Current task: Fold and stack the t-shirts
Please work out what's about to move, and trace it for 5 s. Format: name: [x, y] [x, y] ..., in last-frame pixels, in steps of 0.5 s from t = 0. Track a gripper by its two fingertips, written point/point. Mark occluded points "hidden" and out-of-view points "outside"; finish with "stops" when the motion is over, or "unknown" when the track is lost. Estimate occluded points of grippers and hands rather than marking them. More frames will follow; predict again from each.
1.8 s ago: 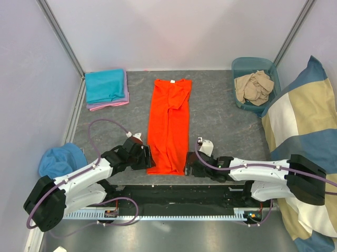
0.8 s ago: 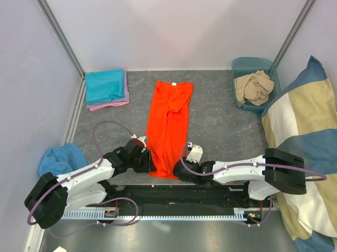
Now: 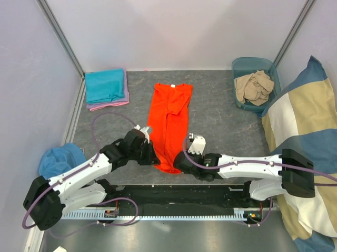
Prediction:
orange t-shirt: [169, 128] [171, 116] [169, 113] [169, 112] [168, 112] [169, 112] [169, 112] [169, 114] [168, 117] stops
robot's left gripper: [159, 162]/[160, 162] [168, 138]/[168, 138] [161, 123]/[161, 123] [160, 118]/[160, 118] [147, 113]/[157, 108] [139, 112]/[150, 104] [146, 136]/[158, 130] [149, 139]/[161, 134] [147, 145]/[160, 139] [142, 148]/[155, 143] [144, 146]/[156, 141]
robot's right gripper: [184, 164]/[184, 164] [186, 134]/[186, 134] [183, 122]/[183, 122] [183, 115]/[183, 115] [184, 104]/[198, 106] [192, 117]/[207, 120] [188, 136]/[202, 139] [186, 137]/[201, 140] [188, 138]/[203, 141] [186, 139]/[200, 141] [184, 139]/[192, 140]

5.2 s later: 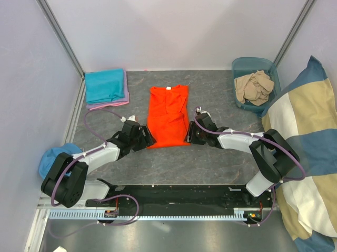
orange t-shirt: [168, 117] [168, 117] [169, 119] [170, 128] [169, 139] [169, 138] [171, 123] [172, 113] [177, 126] [179, 148] [185, 144]
robot's left gripper: [144, 145]/[155, 141] [147, 145]/[154, 142] [152, 144]/[152, 144] [153, 153]/[153, 153] [154, 171]/[154, 171] [157, 157]/[157, 157] [157, 139]/[157, 139] [153, 118]/[153, 118] [161, 144]/[161, 144] [159, 170]/[159, 170] [173, 147]/[173, 147]
robot's right gripper: [184, 140]/[191, 141] [183, 141]/[188, 141] [183, 143]/[183, 143] [184, 153]/[184, 153] [186, 168]/[186, 168] [185, 162]/[185, 162] [181, 134]/[181, 134] [187, 119]/[187, 119] [191, 152]/[191, 152] [191, 176]/[191, 176] [194, 156]/[194, 156]

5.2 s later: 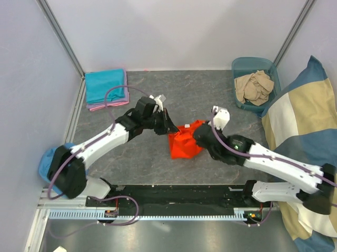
orange t-shirt: [187, 140] [193, 134] [192, 129] [187, 127] [184, 125] [183, 125] [182, 125] [179, 125] [177, 126] [174, 128] [173, 129]
robot's left gripper: [179, 131]/[179, 131] [178, 123]/[178, 123] [175, 126]/[175, 126] [173, 128]/[173, 128] [171, 132]/[171, 132] [172, 133]/[172, 133] [173, 134]/[173, 134] [173, 135]/[173, 135] [171, 139]/[171, 139] [166, 144]/[166, 144] [162, 149]/[162, 149]
robot's right gripper: [199, 134]/[199, 134] [211, 123]/[211, 123] [204, 113]/[204, 113] [196, 106]/[196, 106] [187, 104]/[187, 104] [187, 102]/[188, 102] [188, 106]/[189, 106] [176, 107]/[177, 107] [169, 109]/[170, 109] [164, 114]/[164, 114] [161, 120]/[163, 120]

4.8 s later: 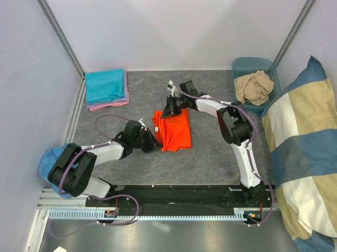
orange t-shirt: [173, 130] [174, 129] [174, 128] [175, 128] [176, 132] [166, 142] [162, 146] [160, 145] stops
robot's left gripper: [164, 147]/[164, 147] [159, 152]/[164, 148] [153, 152]/[163, 144] [150, 154]/[162, 147] [151, 154]/[163, 147] [150, 155]/[162, 148] [149, 152]/[162, 146] [132, 124]/[145, 115] [119, 127]/[132, 117] [119, 131]/[132, 121] [119, 132]/[132, 122]
robot's right gripper: [162, 117]/[163, 117] [155, 120]/[162, 120] [158, 108]/[166, 106] [173, 118]/[186, 115] [179, 126]/[193, 124] [162, 145]/[177, 150] [173, 136]/[189, 143] [178, 138]/[197, 134] [160, 146]/[172, 134] [150, 148]/[158, 134] [154, 153]/[163, 141]

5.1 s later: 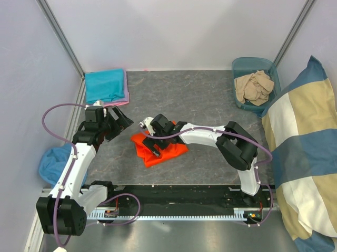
orange t-shirt: [158, 145] [165, 142] [168, 141] [170, 142] [171, 142] [171, 142] [174, 142] [179, 144] [180, 145] stops
robot's left gripper: [119, 132]/[132, 122] [120, 134]/[133, 124] [124, 135]/[136, 125] [135, 134]/[146, 125] [141, 136]/[152, 128] [146, 141]/[158, 134] [151, 139]/[163, 132] [162, 140]/[173, 135] [166, 142]/[176, 138] [160, 144]/[172, 139] [156, 145]/[169, 140]
robot's right gripper: [154, 153]/[163, 140] [152, 147]/[165, 138] [164, 141]/[179, 133] [177, 133]/[194, 128] [182, 135]/[199, 131] [185, 138]/[201, 137] [183, 141]/[199, 141] [182, 142]/[198, 142] [182, 142]/[197, 142] [190, 141]/[206, 141] [191, 132]/[208, 131]

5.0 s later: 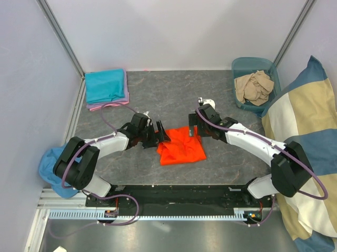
orange t-shirt: [181, 145] [181, 145] [181, 146] [182, 146] [181, 142] [176, 132] [174, 128] [174, 128] [173, 128] [170, 129] [165, 127]
robot's left gripper: [156, 145]/[169, 140] [152, 145]/[166, 141] [159, 141]/[171, 137] [163, 139]/[175, 136] [161, 144]/[173, 140] [155, 159]/[167, 155] [152, 154]/[164, 149] [152, 114]/[165, 109] [156, 117]/[168, 111] [155, 125]/[166, 120] [146, 145]/[158, 138]
robot's right gripper: [191, 132]/[208, 131] [190, 130]/[207, 129] [190, 141]/[206, 140] [190, 145]/[205, 145] [184, 136]/[199, 135] [178, 122]/[193, 120] [183, 109]/[199, 107] [190, 139]/[206, 140] [180, 139]/[195, 140] [175, 135]/[190, 136] [176, 124]/[190, 124]

